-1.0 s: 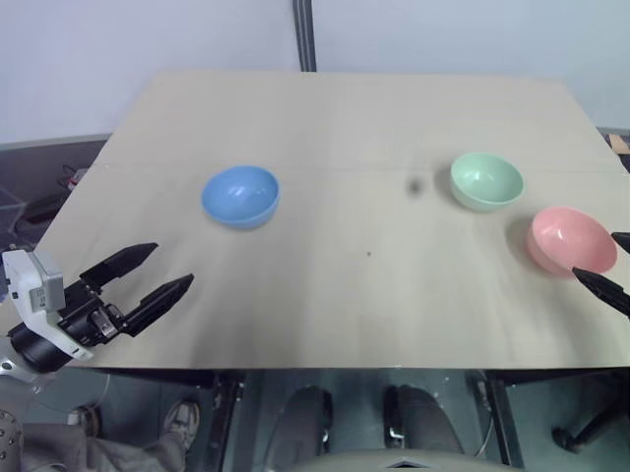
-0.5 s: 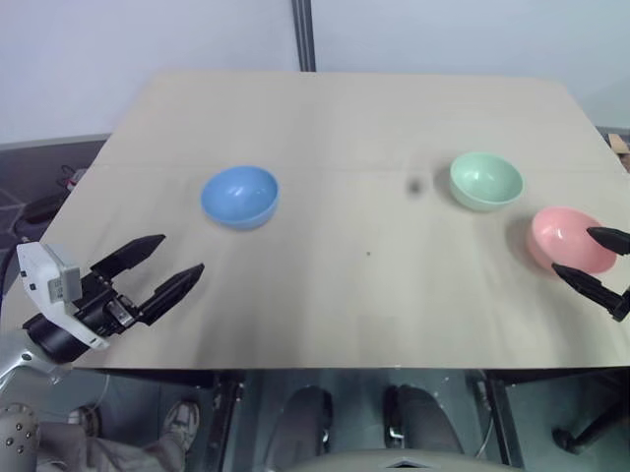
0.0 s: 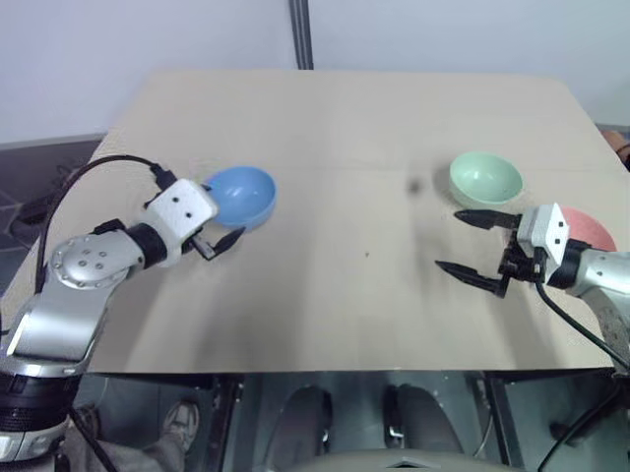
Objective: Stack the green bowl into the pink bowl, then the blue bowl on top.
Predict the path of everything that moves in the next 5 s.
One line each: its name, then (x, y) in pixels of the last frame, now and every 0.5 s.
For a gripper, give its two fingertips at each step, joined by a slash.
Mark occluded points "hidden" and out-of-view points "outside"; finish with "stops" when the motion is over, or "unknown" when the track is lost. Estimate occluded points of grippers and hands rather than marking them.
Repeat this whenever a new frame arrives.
pink bowl: (571, 242) (567, 239) (530, 237) (472, 238) (414, 238) (383, 233) (370, 231) stops
green bowl: (486, 181) (482, 178) (480, 177) (477, 176) (475, 175) (471, 174) (461, 169) (426, 158) (366, 224) stops
blue bowl: (240, 197) (236, 196) (233, 196) (230, 196) (227, 196) (224, 197) (222, 198) (222, 198) (222, 198) (222, 198) (229, 183)
left gripper: (209, 187)/(245, 228) (275, 209)/(289, 263) (282, 215)/(289, 273) (264, 222)/(277, 273) (263, 220)/(278, 269) (266, 218)/(284, 266) (261, 219)/(282, 264) (244, 202)/(275, 238) (225, 187)/(262, 218) (195, 191)/(235, 233) (228, 207)/(239, 218)
right gripper: (434, 262)/(454, 213) (492, 244)/(532, 226) (480, 255)/(511, 244) (441, 271)/(456, 262) (414, 254)/(434, 237) (416, 222)/(447, 200) (422, 198)/(439, 186) (400, 195)/(411, 186) (355, 263)/(363, 227) (370, 248)/(385, 205) (388, 247)/(406, 207)

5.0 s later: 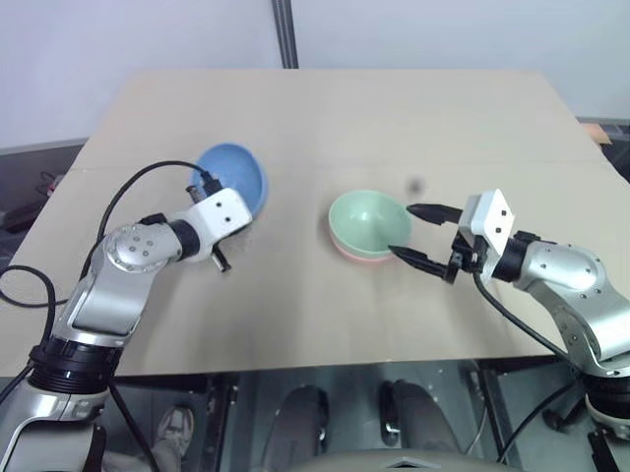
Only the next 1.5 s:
blue bowl: (229, 183) (337, 162) (371, 219) (367, 215)
left gripper: (228, 207)/(239, 218) (332, 188)/(337, 202) (331, 184)/(339, 224) (241, 205)/(278, 237)
right gripper: (388, 247)/(406, 207) (413, 236)/(438, 202) (429, 238)/(457, 207) (450, 258)/(474, 220)

